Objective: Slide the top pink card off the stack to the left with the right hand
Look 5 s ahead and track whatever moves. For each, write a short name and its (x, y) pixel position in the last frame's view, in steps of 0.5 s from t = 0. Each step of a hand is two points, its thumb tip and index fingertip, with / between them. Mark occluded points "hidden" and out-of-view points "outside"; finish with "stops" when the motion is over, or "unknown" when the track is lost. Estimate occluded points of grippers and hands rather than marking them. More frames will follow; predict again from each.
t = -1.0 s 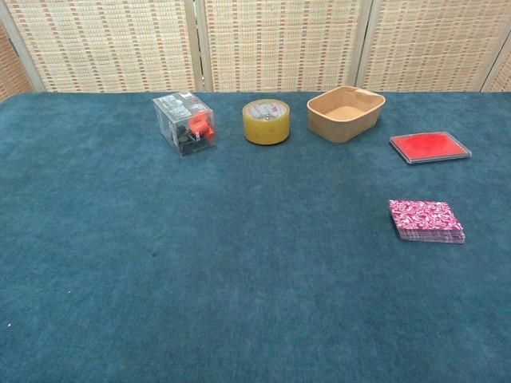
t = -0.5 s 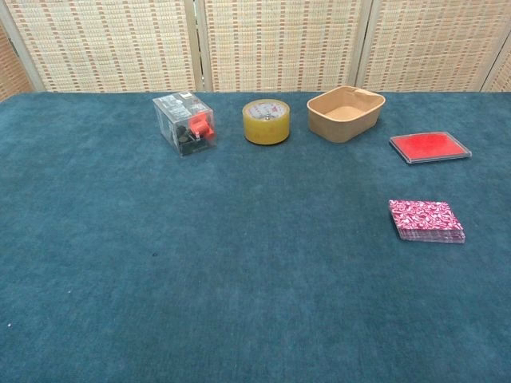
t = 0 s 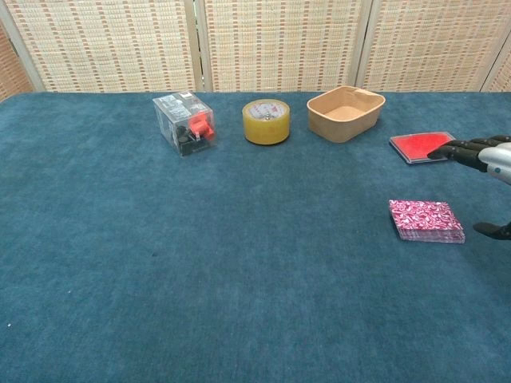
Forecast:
pink patterned card packet: (426, 217) (426, 217) (426, 217) (425, 218) (425, 220) (423, 218) (419, 211) (376, 218) (343, 240) (336, 244) (336, 244)
right robot hand: (473, 227)/(427, 156) (451, 239)/(411, 180) (439, 239)/(405, 193) (437, 238)/(408, 200) (433, 238)/(408, 206) (428, 236)/(407, 205) (423, 229)/(402, 196) (379, 236)/(357, 200) (357, 265)/(316, 203) (416, 244)/(371, 179) (434, 243)/(393, 186)

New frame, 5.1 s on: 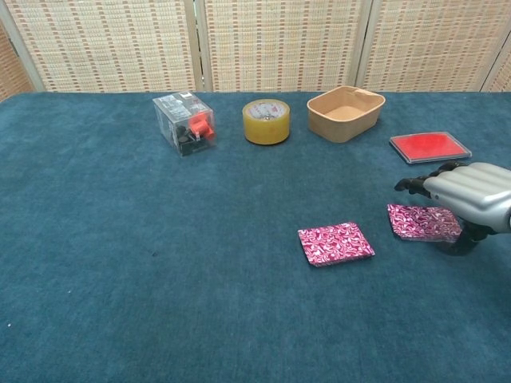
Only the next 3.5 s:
pink patterned card packet: (426, 223) (426, 223) (426, 225) (427, 226) (426, 223) (428, 248) (431, 294) (433, 306)
right robot hand: (434, 244)/(395, 189) (429, 244)/(398, 206) (427, 244)/(402, 209) (427, 244)/(403, 211) (427, 241)/(403, 206) (432, 268)/(400, 230) (441, 317)/(396, 275) (456, 330)/(384, 257)

